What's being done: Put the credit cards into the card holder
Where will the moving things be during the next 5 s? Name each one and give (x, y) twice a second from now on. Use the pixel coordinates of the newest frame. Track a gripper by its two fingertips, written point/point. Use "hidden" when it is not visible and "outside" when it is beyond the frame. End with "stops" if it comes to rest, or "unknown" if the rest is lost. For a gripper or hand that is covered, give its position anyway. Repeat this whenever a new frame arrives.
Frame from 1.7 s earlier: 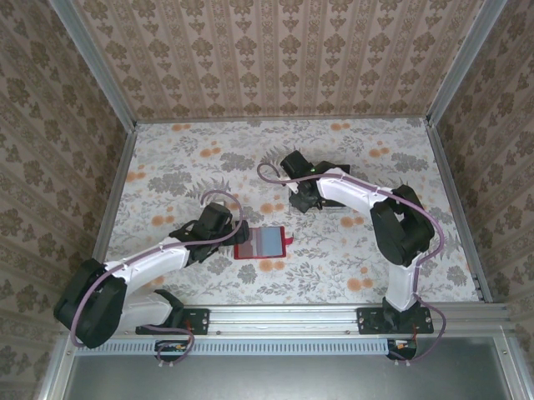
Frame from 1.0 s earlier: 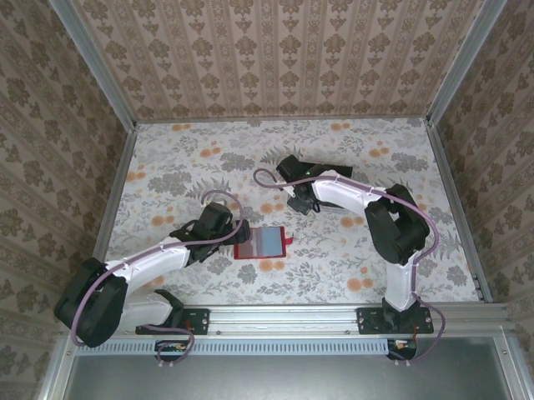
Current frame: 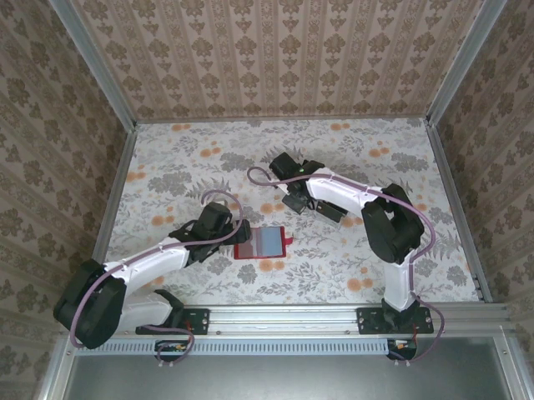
black credit card: hidden hidden (273, 215) (268, 231) (267, 236) stops
robot's left gripper: (216, 230)/(244, 227) (215, 229)/(243, 226) (206, 236)/(235, 235) (205, 241)/(234, 242) (208, 242)/(237, 245) (210, 242)/(239, 245) (209, 243)/(239, 244) stops
robot's right gripper: (301, 199)/(301, 198) (291, 186)/(291, 186) (280, 225)/(280, 225) (264, 228)/(264, 228) (272, 237)/(272, 237) (272, 237)/(272, 237) (272, 234)/(272, 234) (267, 232)/(267, 232) (265, 237)/(265, 237) (267, 241)/(267, 241) (268, 236)/(268, 236)

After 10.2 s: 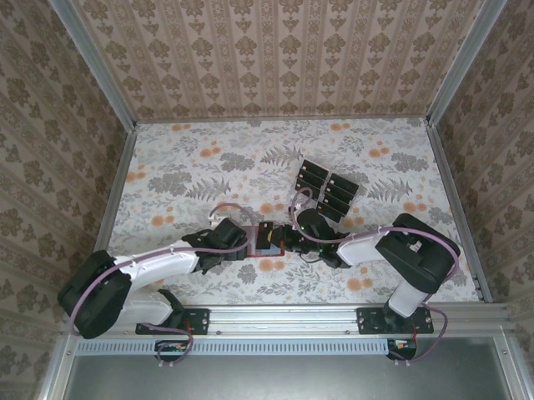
robot's right gripper: (269, 237)/(269, 237) (268, 238)/(268, 238) (270, 240)/(270, 240) (269, 240)/(269, 240) (270, 240)/(270, 240) (268, 239)/(268, 239) (264, 242)/(264, 242) (263, 243)/(263, 243) (262, 245)/(262, 245) (259, 244)/(259, 244) (249, 238)/(258, 243)

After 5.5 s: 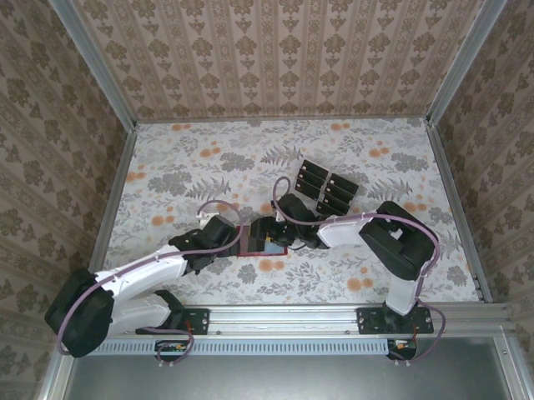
black credit card: (257, 238) (261, 245) (261, 245) (258, 246) (254, 247) (249, 248) (249, 243) stops
robot's left gripper: (201, 241)/(231, 239) (203, 241)/(232, 239) (203, 245)/(232, 243) (203, 245)/(232, 244) (203, 245)/(232, 243) (204, 242)/(233, 240) (204, 230)/(233, 229) (200, 235)/(229, 233) (201, 240)/(230, 238) (203, 240)/(231, 238) (206, 239)/(235, 238)
robot's right gripper: (252, 232)/(264, 237) (269, 237)/(277, 240) (271, 238)/(271, 238) (265, 241)/(266, 241) (258, 244)/(259, 244) (256, 239)/(264, 241) (263, 238)/(268, 239) (260, 239)/(260, 239) (259, 240)/(259, 240) (255, 236)/(257, 237) (265, 231)/(278, 231)

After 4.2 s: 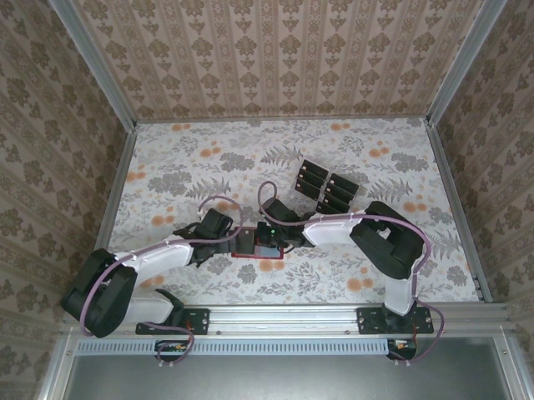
robot's left gripper: (202, 240)/(231, 239) (204, 238)/(232, 236) (207, 240)/(235, 239) (209, 241)/(237, 240) (218, 242)/(247, 244) (226, 241)/(254, 244) (229, 242)/(257, 247) (226, 243)/(255, 246) stops
robot's right gripper: (256, 239)/(256, 239) (256, 227)/(267, 228) (266, 233)/(278, 233) (264, 235)/(276, 235) (256, 234)/(268, 235) (255, 233)/(266, 235) (254, 233)/(266, 235) (257, 232)/(269, 235) (263, 234)/(275, 237) (260, 233)/(272, 236) (258, 230)/(269, 233)

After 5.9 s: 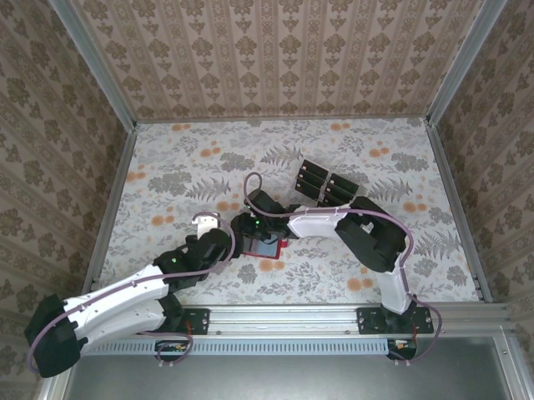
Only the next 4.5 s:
black credit card: (307, 190) hidden hidden (307, 190) (307, 190) hidden hidden hidden hidden (254, 235)
robot's right gripper: (233, 230)/(245, 232) (239, 225)/(252, 226) (291, 189)/(306, 188) (318, 202)/(330, 196) (327, 208)/(335, 202) (329, 209)/(334, 205) (329, 208)/(330, 207) (328, 206)/(328, 206) (299, 196)/(299, 196) (257, 232)/(257, 232)

